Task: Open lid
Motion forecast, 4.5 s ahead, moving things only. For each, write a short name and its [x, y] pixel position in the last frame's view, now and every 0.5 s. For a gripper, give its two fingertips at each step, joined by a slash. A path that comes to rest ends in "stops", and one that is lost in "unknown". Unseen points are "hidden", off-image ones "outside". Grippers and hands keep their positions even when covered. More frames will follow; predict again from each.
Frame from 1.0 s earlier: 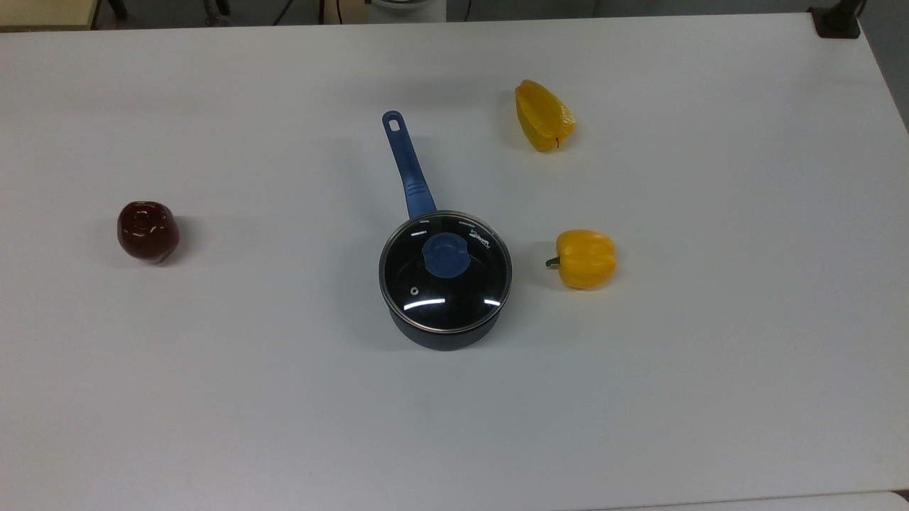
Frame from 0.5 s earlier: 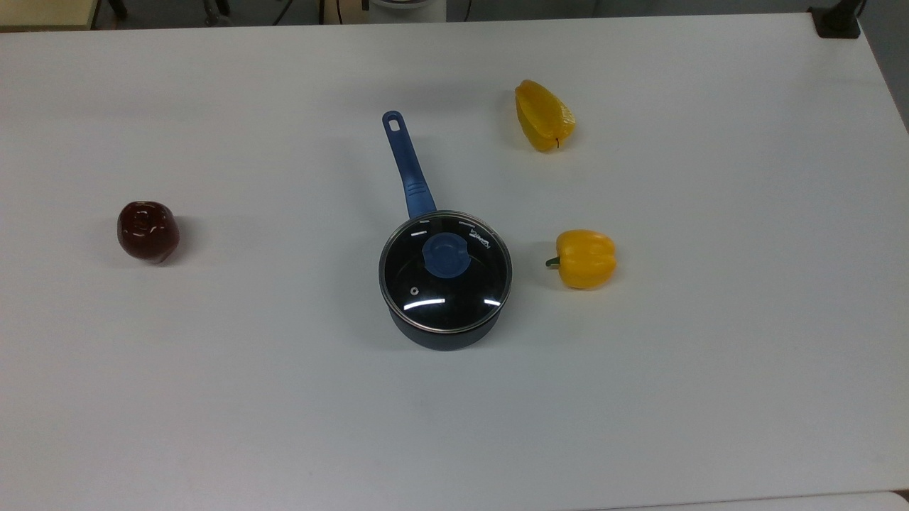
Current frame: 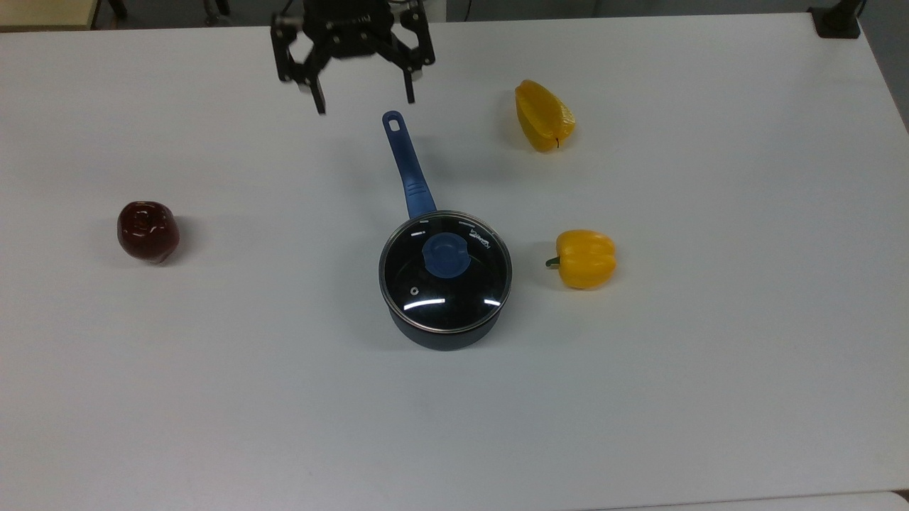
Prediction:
glass pot lid with blue knob: [445, 271] [445, 271] [445, 271] [446, 271] [424, 254] [382, 222] [311, 202] [320, 221] [325, 227] [325, 227]
gripper: [324, 108]/[405, 98] [388, 230]/[458, 208] [407, 264]/[472, 244] [424, 264]/[474, 250] [427, 262]/[471, 252] [374, 213]/[421, 206] [261, 178]/[302, 180] [299, 210]/[339, 210] [291, 208]/[349, 206] [260, 132]/[331, 131]

